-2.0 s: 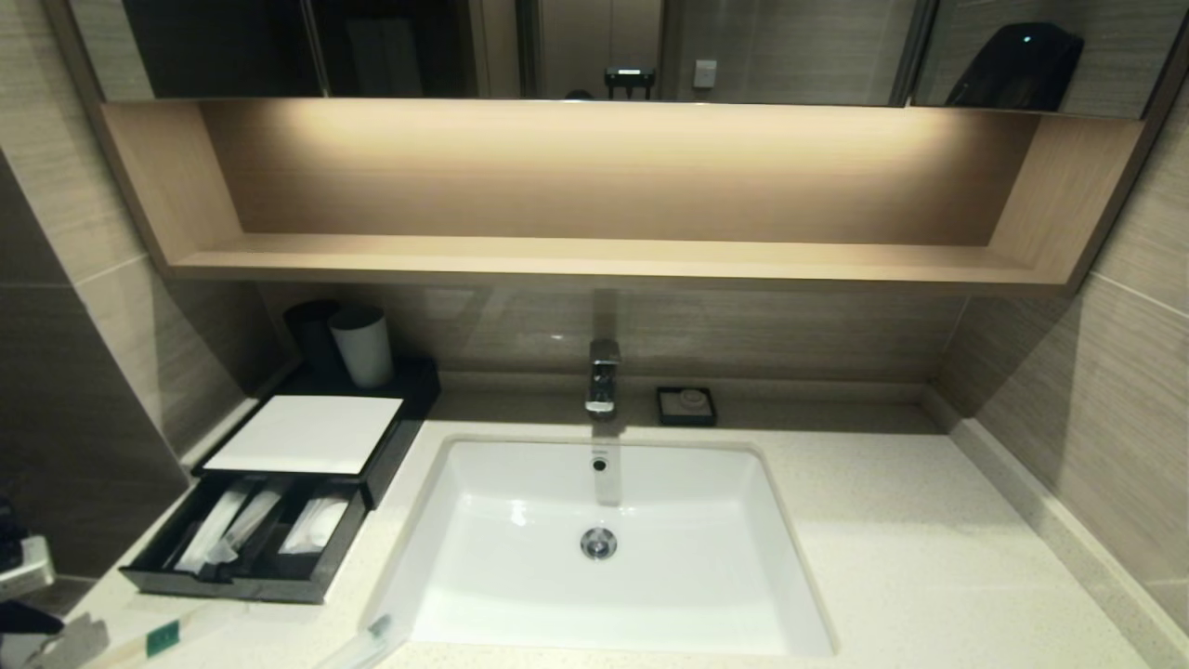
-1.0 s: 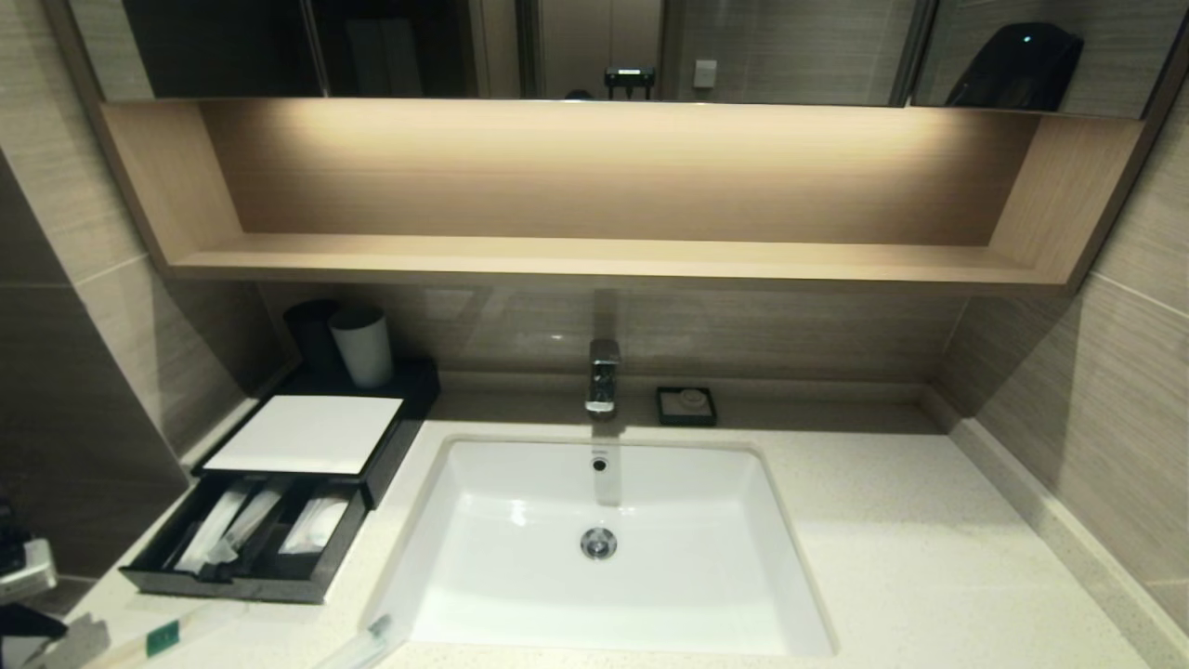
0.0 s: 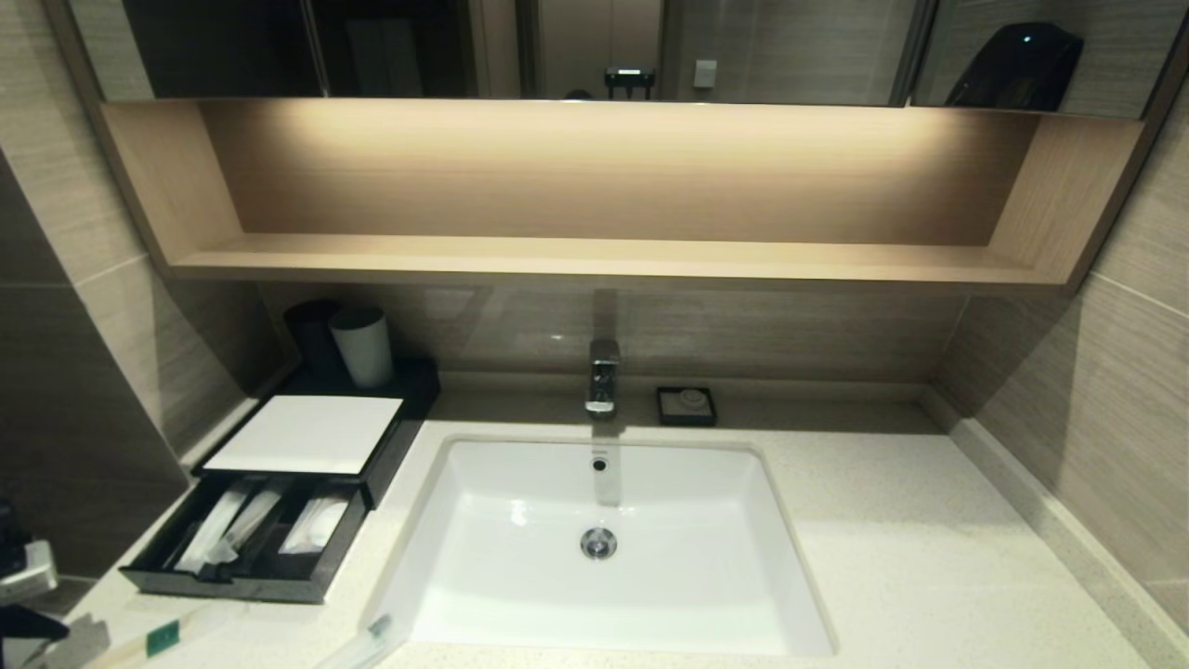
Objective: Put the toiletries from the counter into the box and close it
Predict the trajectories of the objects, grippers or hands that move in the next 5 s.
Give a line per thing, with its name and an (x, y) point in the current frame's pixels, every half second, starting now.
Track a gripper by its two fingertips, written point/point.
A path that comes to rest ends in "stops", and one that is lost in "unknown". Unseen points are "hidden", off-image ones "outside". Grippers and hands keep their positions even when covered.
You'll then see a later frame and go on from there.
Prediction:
wrapped comb with green label: (141, 647) (141, 644) (137, 633) (133, 632) (118, 638) (102, 644) (87, 649) (80, 649) (85, 652) stops
robot's left gripper: (67, 643)/outside (69, 657)/outside outside outside outside outside outside outside outside outside outside

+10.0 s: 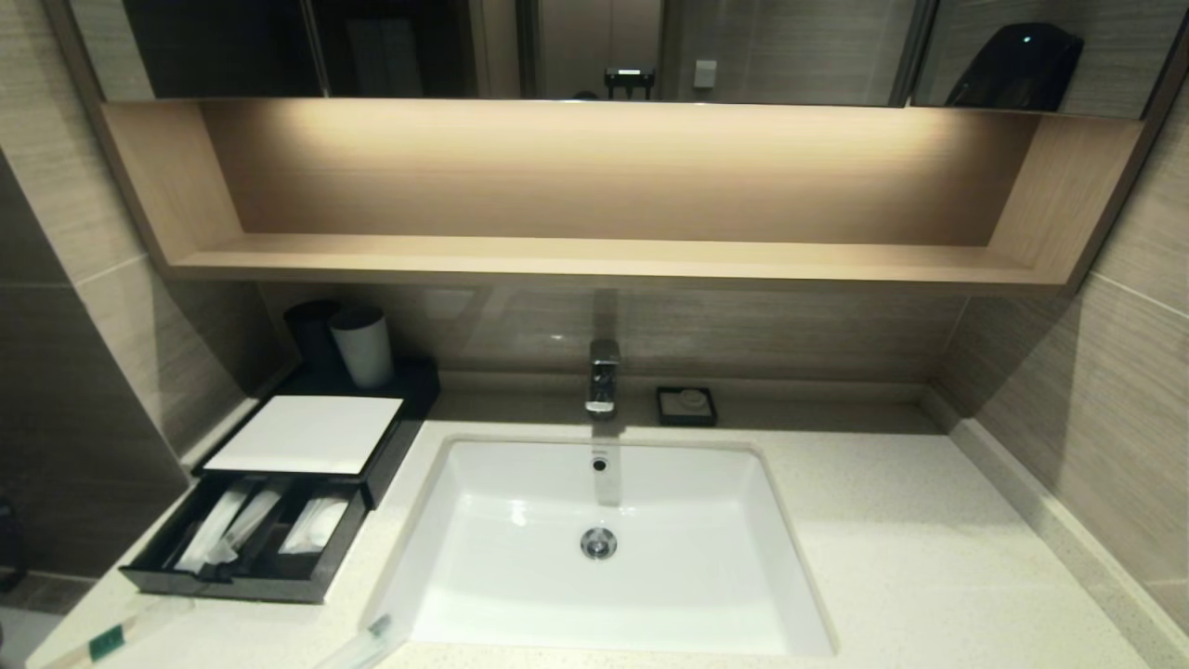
wrapped comb with green label: (91, 652) (91, 652) (91, 652) (91, 651) (91, 632) (90, 632) (78, 636) (57, 637) (26, 624) (7, 567) (67, 511)

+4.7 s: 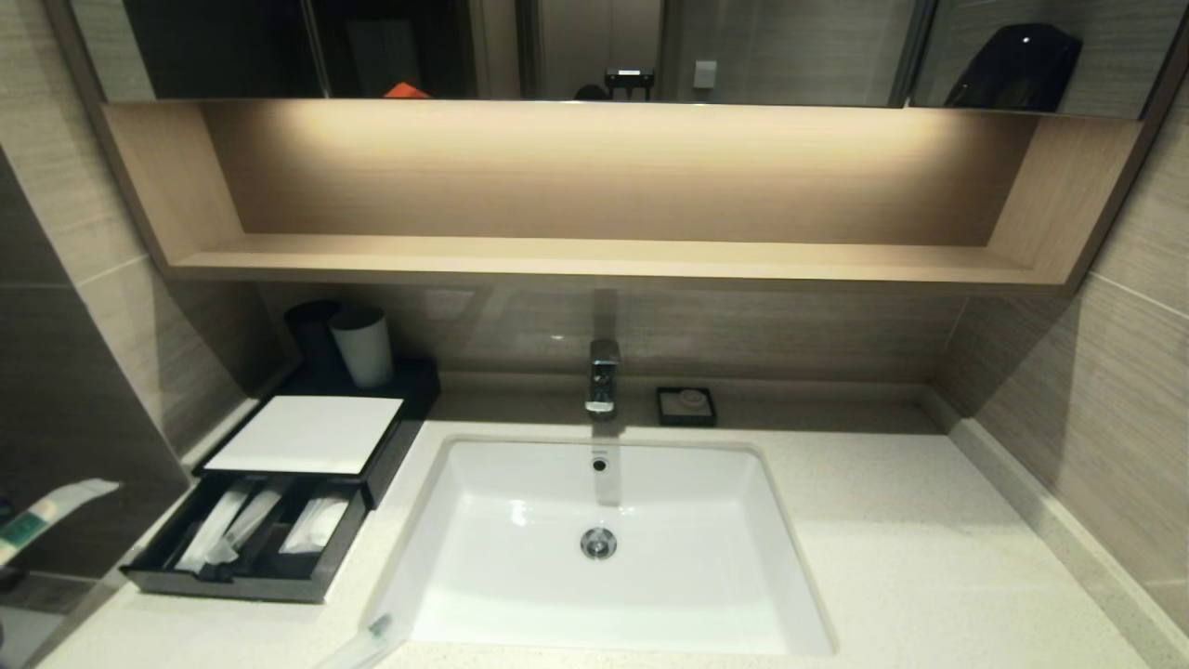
wrapped comb with green label: (11, 539) (95, 497) (147, 484) (153, 514) (156, 537) (166, 540) (180, 535) (194, 531) (206, 527) (214, 520) (217, 517)
robot's left gripper: outside outside/(2, 570) (54, 580)/(78, 580) (53, 601)/(76, 602) (51, 619)/(74, 621) (62, 621)/(84, 624) (84, 609)/(104, 611) (104, 595)/(124, 597) (122, 584)/(140, 586) (140, 573)/(158, 575) (154, 561)/(171, 563)

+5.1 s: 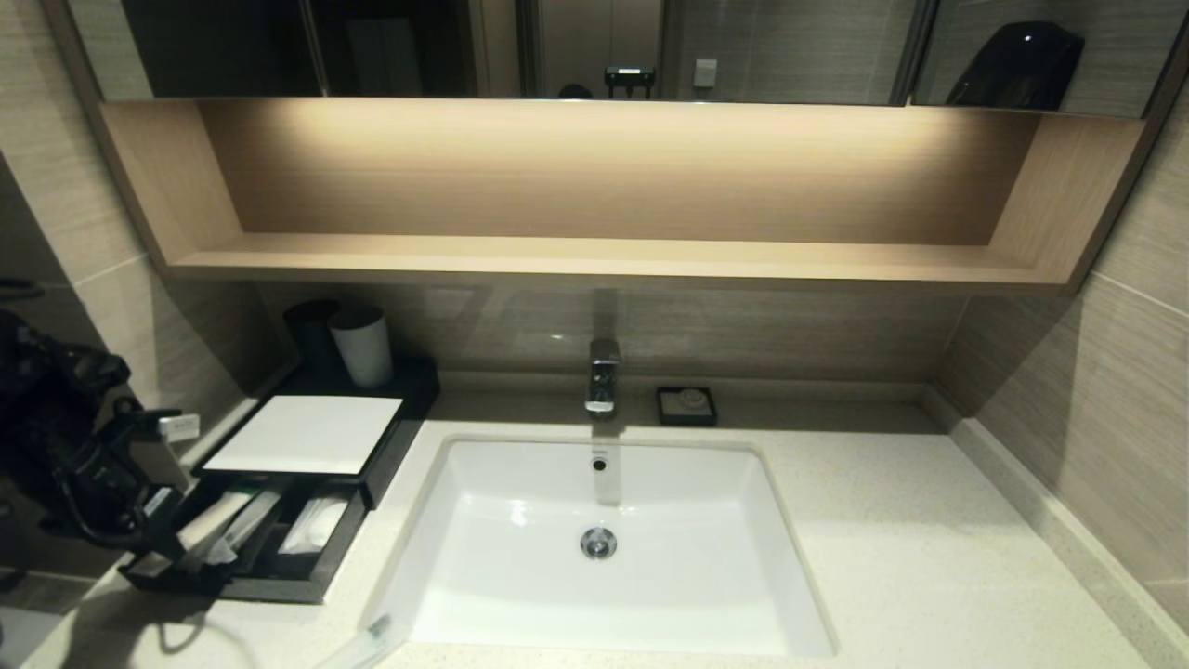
robot's left gripper: (158, 560)/(175, 562) (167, 552)/(184, 554) (179, 545)/(196, 546) (185, 541)/(202, 542) (192, 538)/(209, 538) (198, 535)/(214, 536) (188, 531)/(231, 533) (175, 517)/(241, 521) (151, 492)/(230, 498) (142, 496)/(183, 504) (144, 555)/(146, 556)

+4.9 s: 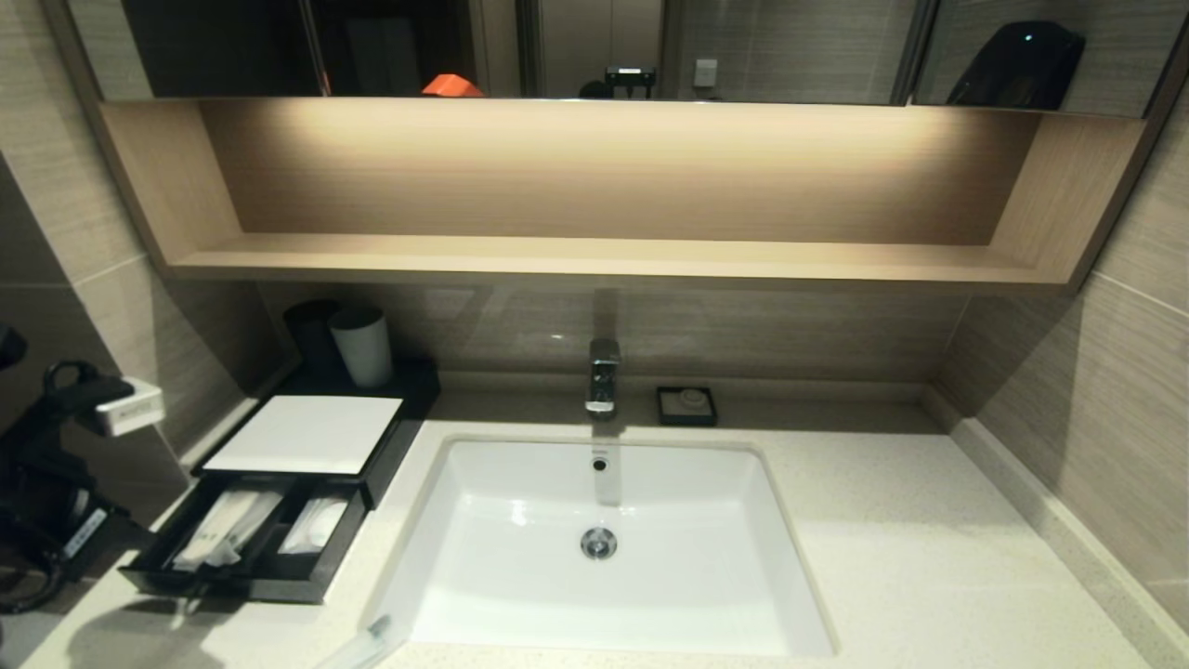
robot's left gripper: (146, 546)/(148, 547) (129, 633)/(130, 635) outside outside outside outside outside outside (185, 656)/outside (195, 637)/outside (216, 628)/outside

